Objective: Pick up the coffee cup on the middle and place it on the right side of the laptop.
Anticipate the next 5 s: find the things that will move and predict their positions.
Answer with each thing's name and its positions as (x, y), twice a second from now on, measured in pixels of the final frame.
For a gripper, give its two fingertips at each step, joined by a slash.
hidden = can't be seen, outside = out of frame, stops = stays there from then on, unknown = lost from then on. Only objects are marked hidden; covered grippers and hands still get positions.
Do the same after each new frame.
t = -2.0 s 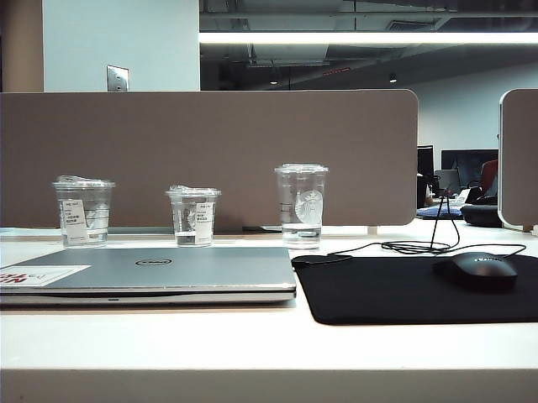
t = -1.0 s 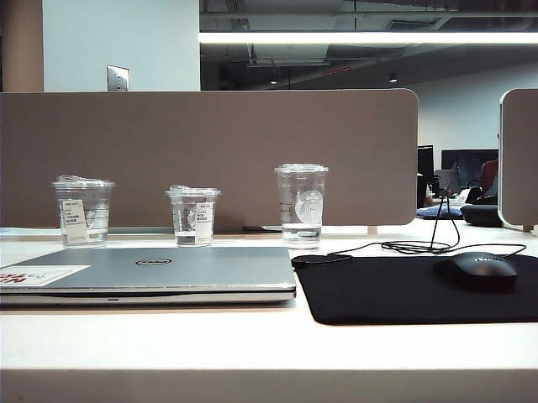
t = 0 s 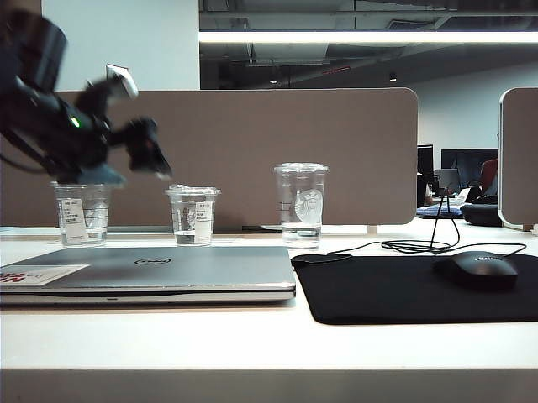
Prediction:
small clear plastic coffee cup with lid and label: (193, 216) (193, 216) (193, 216) (193, 216) (193, 216) (194, 207) (209, 169) (245, 113) (299, 160) (354, 207) (372, 230)
robot's left gripper: (125, 169)/(167, 160) (157, 214)/(199, 210) (170, 212)/(210, 209) (176, 224)/(214, 224) (181, 219)/(213, 220) (184, 219)/(210, 219) (202, 174)/(226, 168) (247, 117)/(268, 101) (335, 136)/(366, 125) (346, 218)/(389, 212) (356, 233)/(413, 227)
robot's right gripper: outside (425, 9)/(425, 9) (425, 17)/(425, 17) (426, 26)/(426, 26) (427, 29)/(427, 29) (427, 29)/(427, 29) (427, 29)/(427, 29) outside outside outside outside

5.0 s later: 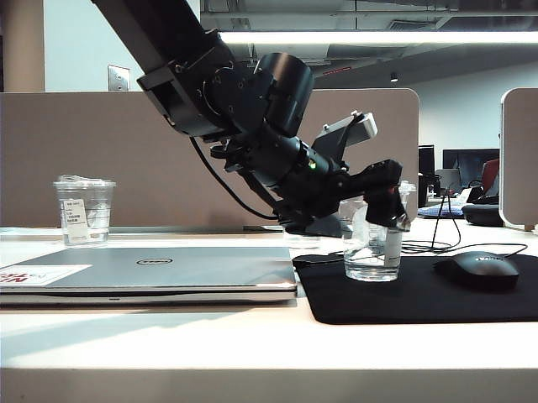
robot's left gripper: (356, 232)/(413, 225) (334, 244)/(394, 237) (295, 194)/(334, 184) outside outside outside outside outside outside outside outside

